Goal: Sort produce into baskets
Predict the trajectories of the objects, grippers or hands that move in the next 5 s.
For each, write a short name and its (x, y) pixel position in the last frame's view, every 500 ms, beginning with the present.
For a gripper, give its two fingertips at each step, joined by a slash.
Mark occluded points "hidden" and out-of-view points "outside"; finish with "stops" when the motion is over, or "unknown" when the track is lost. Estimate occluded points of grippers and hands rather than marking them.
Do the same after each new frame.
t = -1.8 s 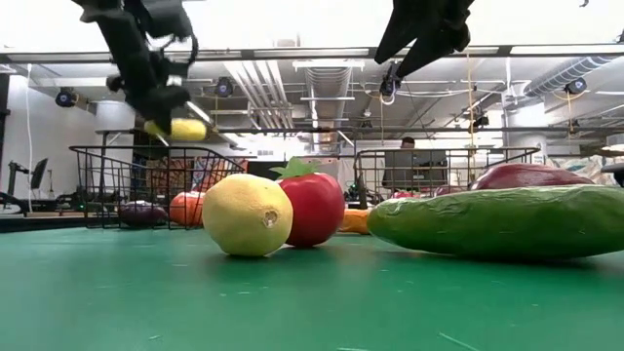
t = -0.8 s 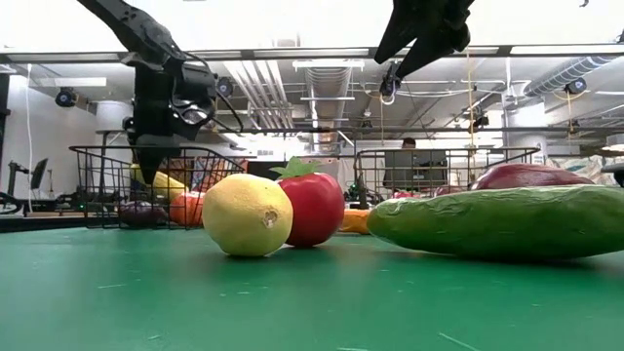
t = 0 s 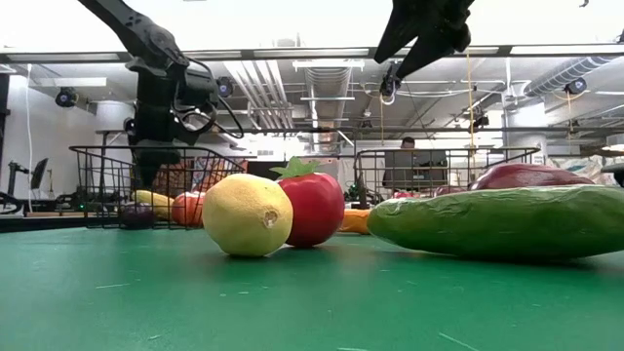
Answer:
small yellow lemon: hidden hidden hidden hidden hidden hidden hidden hidden (380, 127) (364, 86) (417, 119)
robot's left gripper: (143, 176)/(147, 183) (150, 149)/(156, 155) (177, 99)/(184, 99) (182, 84)/(188, 82) (184, 87)/(190, 86) (188, 84)/(194, 83) (193, 94)/(199, 93) (192, 96)/(199, 97) stops
robot's right gripper: (377, 61)/(397, 76) (374, 57)/(403, 82) (367, 87)/(403, 111) (404, 154)/(447, 153) (407, 185)/(452, 177) (409, 212)/(456, 212) (408, 221)/(447, 223) (416, 222)/(440, 223) (389, 166)/(412, 173) (355, 85)/(374, 93) (411, 124)/(428, 125)

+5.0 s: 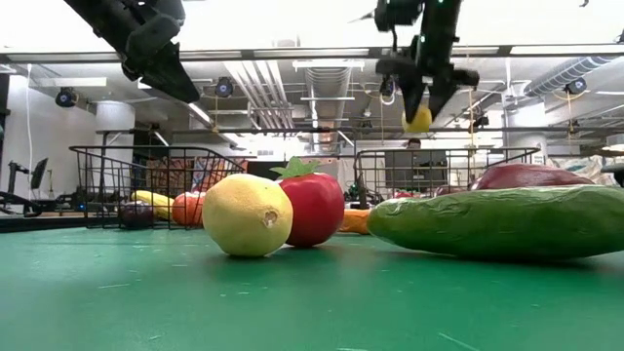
small yellow lemon: (417, 119) (435, 149) hidden hidden hidden hidden hidden hidden hidden hidden hidden
green cucumber: hidden hidden hidden hidden hidden hidden hidden hidden (468, 189) (409, 123) (283, 20)
robot's left gripper: (192, 100)/(197, 98) (191, 101)/(197, 98) (189, 105)/(195, 102) (185, 99)/(183, 92) (180, 115)/(175, 110) (182, 120)/(176, 116) (192, 109)/(185, 104) (195, 107)/(187, 102) (204, 97)/(197, 91) (243, 44)/(238, 33) outside
robot's right gripper: (411, 124)/(428, 125) (430, 153)/(446, 152) (430, 166)/(453, 165) (406, 136)/(431, 140) (403, 97)/(421, 110) (492, 92)/(489, 111) (536, 168)/(516, 167) (547, 221)/(522, 214) (545, 239)/(528, 232) (427, 150)/(425, 150) (272, 41)/(278, 46)

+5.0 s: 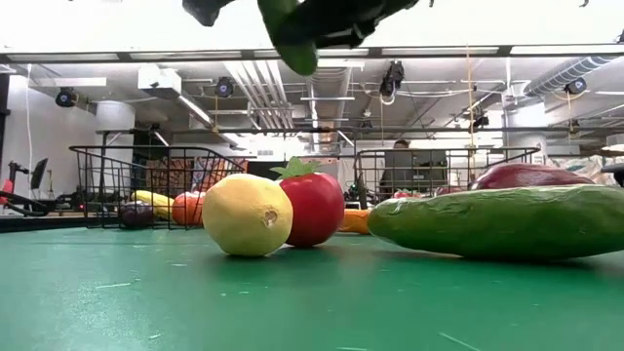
green cucumber: (283, 20) (260, 38) (223, 67) (185, 96) (174, 145) (169, 179) (179, 186) stops
robot's left gripper: outside outside outside (204, 65)/(211, 65) (189, 129)/(196, 130) (190, 143)/(199, 145) (193, 107)/(202, 108) (200, 91)/(205, 87) (206, 72)/(205, 64) stops
robot's right gripper: (272, 41)/(278, 46) (251, 65)/(260, 68) (255, 43)/(270, 52) (282, 41)/(308, 46) (281, 58)/(308, 61) (281, 59)/(308, 63) (286, 69)/(315, 74) (333, 112)/(358, 118) (434, 132)/(455, 142) (602, 68)/outside outside

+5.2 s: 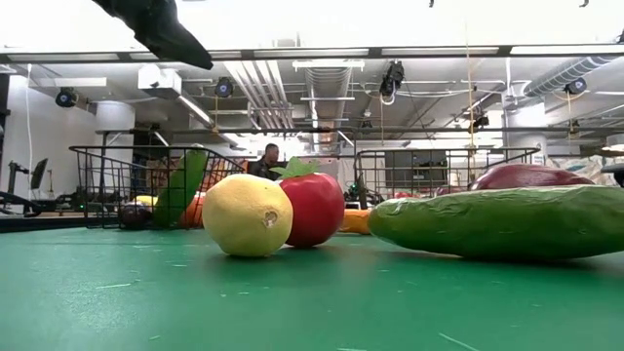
red strawberry: hidden hidden hidden hidden (567, 72) (470, 66) (416, 110) (394, 162) (387, 198) (392, 204) (398, 204)
robot's left gripper: (211, 66)/(209, 60) (218, 57)/(216, 52) (222, 55)/(221, 50) (228, 71)/(227, 68) (229, 73)/(228, 69) (227, 69)/(226, 58) (215, 71)/(214, 56) (203, 82)/(202, 68) (202, 83)/(201, 70) (195, 97)/(194, 85) (191, 100)/(189, 85)
robot's right gripper: outside outside outside outside outside (440, 66)/(477, 79) (392, 114)/(417, 118) (382, 174)/(406, 176) (374, 172)/(402, 175) (366, 125)/(393, 134) (356, 78)/(382, 90)

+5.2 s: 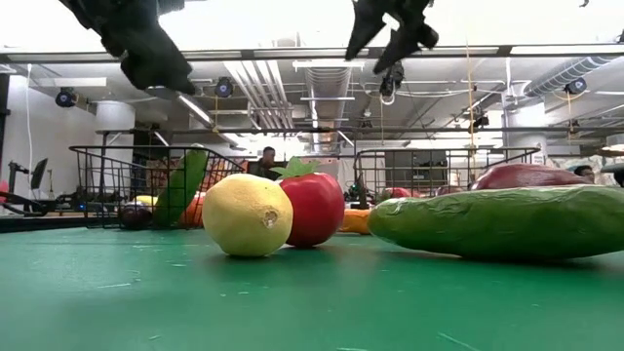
orange carrot: (336, 221) (336, 221) (336, 221) (330, 213) (301, 173) (271, 133) (229, 107) (173, 129) (159, 166) (146, 201) (142, 202)
robot's left gripper: (193, 91)/(188, 74) (240, 67)/(234, 50) (284, 142)/(279, 142) (317, 194)/(314, 201) (315, 222)/(313, 226) (303, 166)/(303, 166) (212, 110)/(213, 111) (156, 138)/(158, 139) (154, 137)/(161, 142) (175, 133)/(181, 131) (203, 84)/(203, 76)
robot's right gripper: (348, 59)/(374, 71) (341, 20)/(366, 39) (341, 19)/(366, 39) (342, 20)/(367, 39) (342, 22)/(367, 41) (342, 22)/(367, 41) (342, 21)/(367, 41) (341, 21)/(367, 41) (341, 21)/(367, 41) (341, 7)/(365, 43) (400, 50)/(437, 85)

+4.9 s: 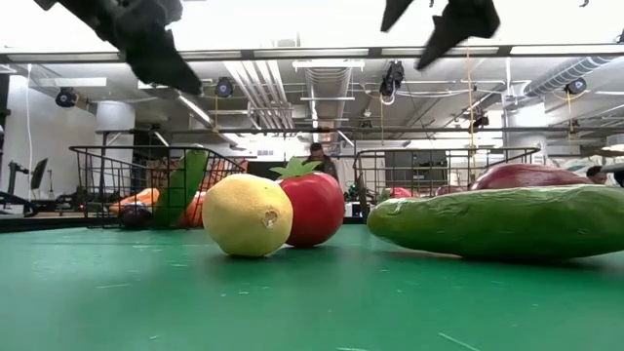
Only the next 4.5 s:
dark red sweet potato: (533, 197) (533, 197) (533, 197) (537, 197) (546, 197) (545, 183) (486, 125) (416, 77) (402, 95) (391, 109)
robot's left gripper: (198, 93)/(199, 87) (212, 75)/(211, 69) (225, 76)/(224, 71) (231, 85)/(230, 81) (231, 86)/(231, 83) (233, 84)/(233, 81) (233, 84)/(233, 80) (229, 90)/(230, 85) (215, 105)/(215, 99) (208, 107)/(207, 100)
robot's right gripper: (385, 35)/(419, 71) (491, 81)/(533, 100) (502, 127)/(541, 134) (486, 151)/(523, 153) (508, 217)/(541, 207) (513, 235)/(541, 222) (427, 128)/(462, 137) (366, 55)/(396, 70) (349, 77)/(378, 79) (373, 117)/(401, 112)

